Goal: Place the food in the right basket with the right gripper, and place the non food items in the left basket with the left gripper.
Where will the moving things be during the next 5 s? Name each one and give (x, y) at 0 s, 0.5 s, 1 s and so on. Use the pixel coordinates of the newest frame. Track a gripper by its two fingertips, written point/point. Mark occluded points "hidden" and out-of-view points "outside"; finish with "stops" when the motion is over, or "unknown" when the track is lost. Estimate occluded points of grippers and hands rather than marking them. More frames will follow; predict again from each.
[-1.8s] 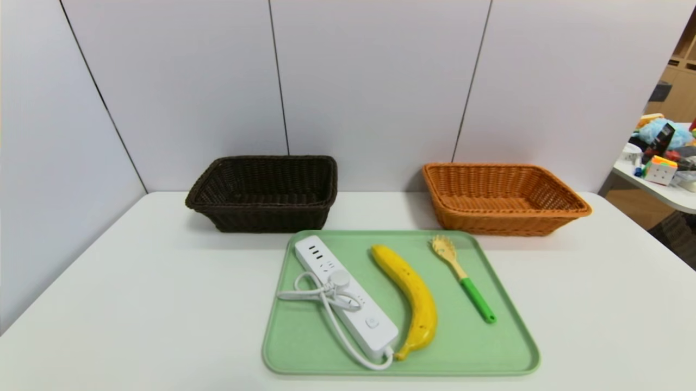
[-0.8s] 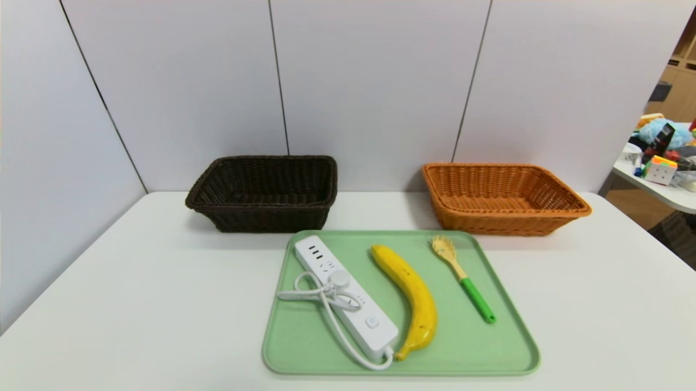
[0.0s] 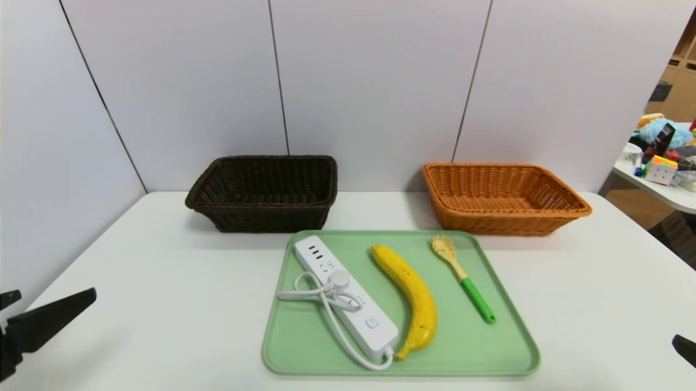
robot's left gripper: (1, 289)/(81, 281) (66, 259)/(134, 250) (134, 249)/(187, 245) (194, 238)/(242, 242) (235, 249)/(281, 253) (237, 252)/(283, 256) stops
robot's right gripper: (694, 329)/outside (622, 287)/(680, 271) (584, 268)/(634, 250) (547, 265)/(588, 241) (508, 241)/(546, 220) (468, 242)/(504, 223) (465, 244)/(509, 228) (452, 261)/(500, 244) (441, 272)/(488, 256) (442, 273)/(489, 257) (448, 272)/(497, 256)

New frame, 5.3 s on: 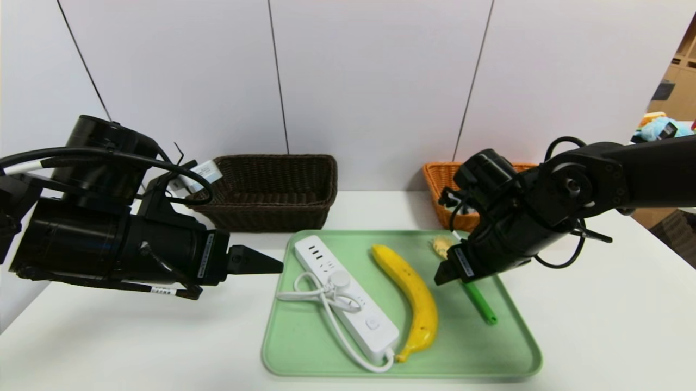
pasta spoon with green handle: (462, 276) (462, 276) (462, 276) (462, 277) (461, 279) (436, 247) (401, 203) (367, 161) (338, 145) (309, 129) (301, 145)
robot's left gripper: (237, 256)/(283, 259) (236, 257)/(283, 260) (236, 258)/(283, 261) (236, 258)/(283, 261) (236, 257)/(283, 260) (235, 256)/(282, 258) (231, 253)/(279, 256) (224, 257)/(273, 259) stops
robot's right gripper: (442, 272)/(491, 256) (440, 277)/(488, 260) (441, 278)/(488, 262) (449, 276)/(478, 265) (463, 271)/(467, 269) (458, 255)/(461, 253) (421, 194)/(425, 193) (365, 152)/(369, 151) (323, 125)/(327, 125) (308, 124)/(312, 123) (301, 140)/(304, 138)

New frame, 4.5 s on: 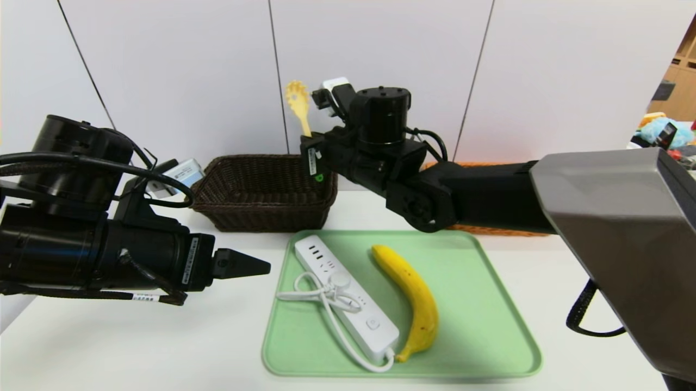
pasta spoon with green handle: (307, 128) (301, 147) (293, 167) (277, 185) (268, 196) (263, 202) stops
robot's left gripper: (221, 255)/(270, 259) (220, 254)/(269, 258) (220, 254)/(268, 257) (220, 253)/(269, 256) (219, 250)/(268, 253) (219, 239)/(268, 241) (220, 237)/(268, 232) (222, 238)/(271, 231) (235, 250)/(286, 240) stops
robot's right gripper: (307, 123)/(311, 122) (300, 141)/(304, 139) (299, 153)/(303, 151) (289, 159)/(313, 148) (289, 148)/(326, 133) (332, 126)/(375, 112) (387, 144)/(436, 130) (417, 185)/(470, 171) (439, 232)/(495, 217) (411, 277)/(466, 255) (391, 285)/(443, 263)

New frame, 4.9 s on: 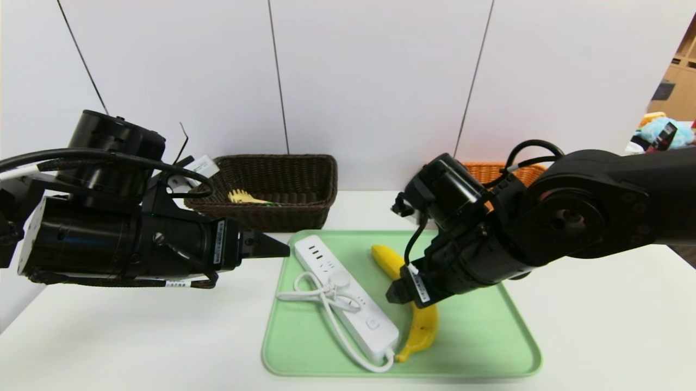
yellow banana: (414, 300) (414, 300) (414, 300) (416, 290) (419, 278) (423, 261) (472, 188) (517, 184) (533, 187) (545, 173) (542, 165)
robot's right gripper: (392, 285)/(444, 262) (391, 284)/(442, 264) (390, 288)/(440, 268) (399, 285)/(431, 273) (408, 282)/(419, 278) (417, 245)/(430, 242) (474, 177)/(487, 177) (522, 172)/(536, 170) (540, 175)/(552, 169) (552, 159)/(561, 149) (549, 149)/(555, 138)

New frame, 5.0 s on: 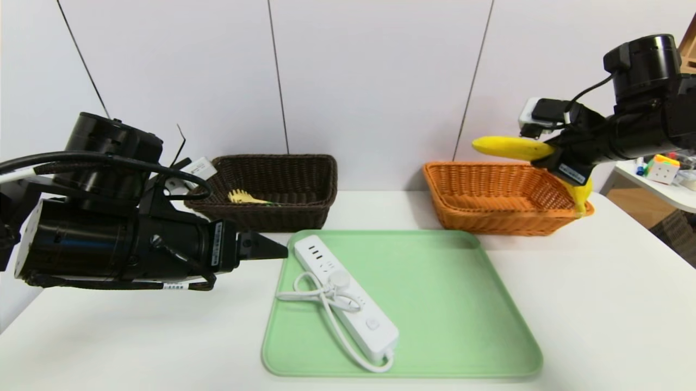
yellow banana: (542, 165) (529, 168) (516, 171) (504, 174) (490, 186) (487, 192) stops
robot's left gripper: (237, 255)/(288, 245) (240, 251)/(290, 240) (242, 254)/(292, 244) (245, 254)/(294, 244) (246, 255)/(295, 245) (246, 256)/(295, 246) (246, 255)/(295, 245) (246, 254)/(295, 244) (246, 253)/(296, 242) (246, 247)/(295, 236) (243, 233)/(292, 222)
robot's right gripper: (549, 149)/(555, 138) (540, 140)/(543, 128) (523, 145)/(526, 134) (509, 162)/(510, 152) (498, 176)/(499, 166) (495, 185)/(497, 168) (495, 178)/(502, 146) (504, 143)/(530, 105) (502, 122)/(550, 99) (497, 139)/(554, 134) (507, 182)/(569, 175)

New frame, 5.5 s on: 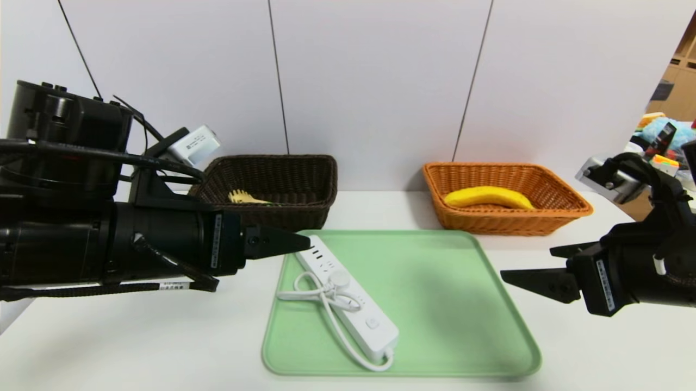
robot's left gripper: (258, 233)/(310, 231) (310, 237)/(369, 249) (335, 247)/(403, 252) (314, 255)/(382, 245) (305, 279)/(373, 264) (307, 295)/(375, 280) (302, 298)/(370, 284) (302, 295)/(369, 286) (290, 259)/(354, 270) (284, 230)/(330, 265) (311, 222)/(327, 269)
robot's right gripper: (514, 261)/(567, 238) (516, 276)/(566, 249) (513, 285)/(563, 259) (506, 286)/(555, 261) (504, 291)/(552, 266) (497, 284)/(544, 260) (493, 289)/(539, 264) (491, 290)/(536, 265) (490, 293)/(535, 268) (495, 302)/(539, 277) (501, 312)/(546, 287)

